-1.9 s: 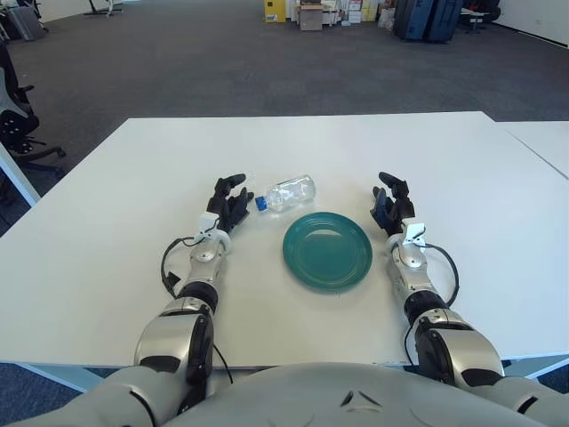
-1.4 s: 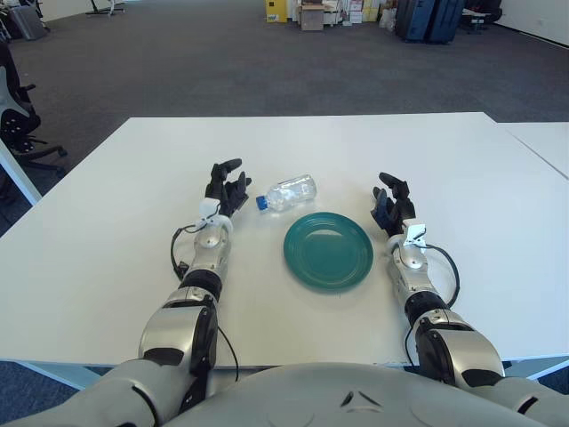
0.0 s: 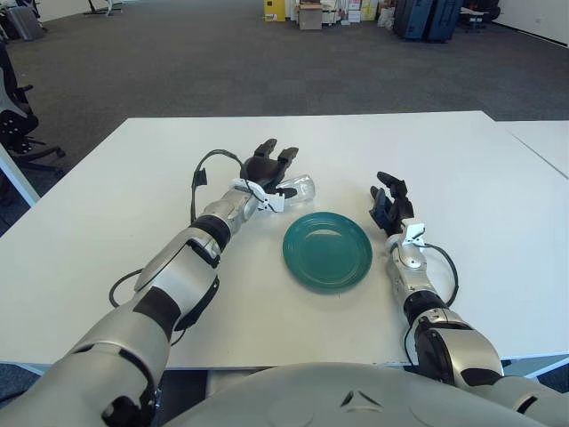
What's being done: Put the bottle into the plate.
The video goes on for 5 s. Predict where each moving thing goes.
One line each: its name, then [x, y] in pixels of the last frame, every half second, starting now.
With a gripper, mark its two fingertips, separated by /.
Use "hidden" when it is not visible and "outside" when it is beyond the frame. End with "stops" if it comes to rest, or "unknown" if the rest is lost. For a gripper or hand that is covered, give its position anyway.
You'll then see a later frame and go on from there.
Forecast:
clear plastic bottle with blue cap: [287, 193] [287, 193] [287, 193] [287, 193] [288, 193] [289, 194] [291, 196] [289, 198] [285, 198] [281, 198] [281, 205]
left gripper: [296, 192]/[296, 149] [297, 195]/[297, 152] [300, 198]/[299, 158] [302, 205]/[299, 170] [301, 207]/[297, 175] [302, 208]/[297, 177] [303, 210]/[297, 180] [299, 215]/[294, 183] [291, 216]/[291, 183] [283, 215]/[289, 182] [282, 222]/[287, 188]

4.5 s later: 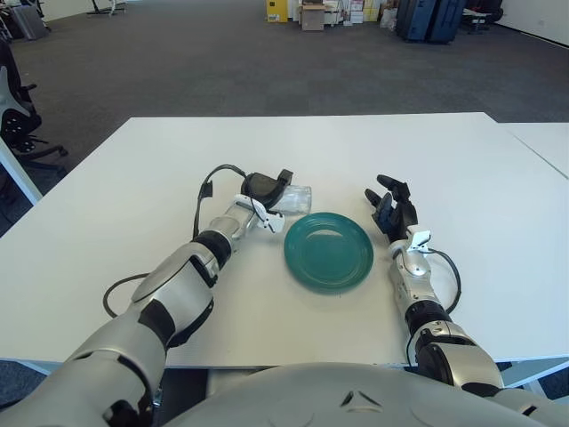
clear plastic bottle with blue cap: [281, 198] [281, 205] [285, 182] [290, 185] [300, 193] [315, 209] [325, 230] [326, 246] [324, 253] stops
left gripper: [283, 215]/[289, 182] [282, 222]/[287, 188] [289, 199]/[289, 165] [294, 203]/[294, 168] [302, 212]/[304, 175] [314, 227]/[321, 189] [318, 246]/[332, 209] [315, 260]/[334, 223] [312, 267]/[333, 231] stops

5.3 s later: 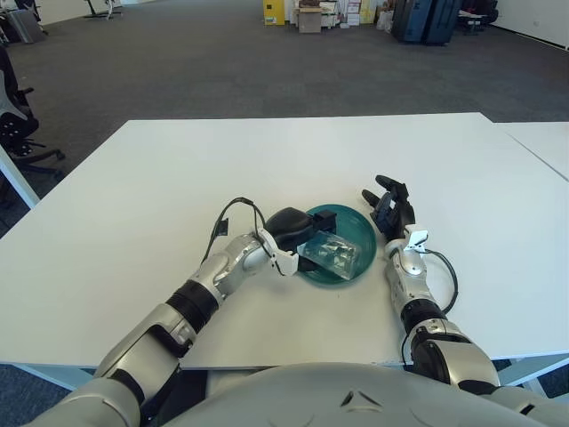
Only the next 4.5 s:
clear plastic bottle with blue cap: [325, 251] [311, 269] [310, 278] stops
green plate: [333, 245] [321, 262] [324, 272] stops
left gripper: [317, 268]/[334, 230] [300, 287]/[323, 246] [296, 294]/[325, 256] [294, 283]/[336, 236] [295, 280]/[338, 226] [297, 267]/[331, 214] [287, 233]/[304, 195] [276, 198]/[277, 175] [263, 188]/[256, 172] [253, 189]/[246, 174]

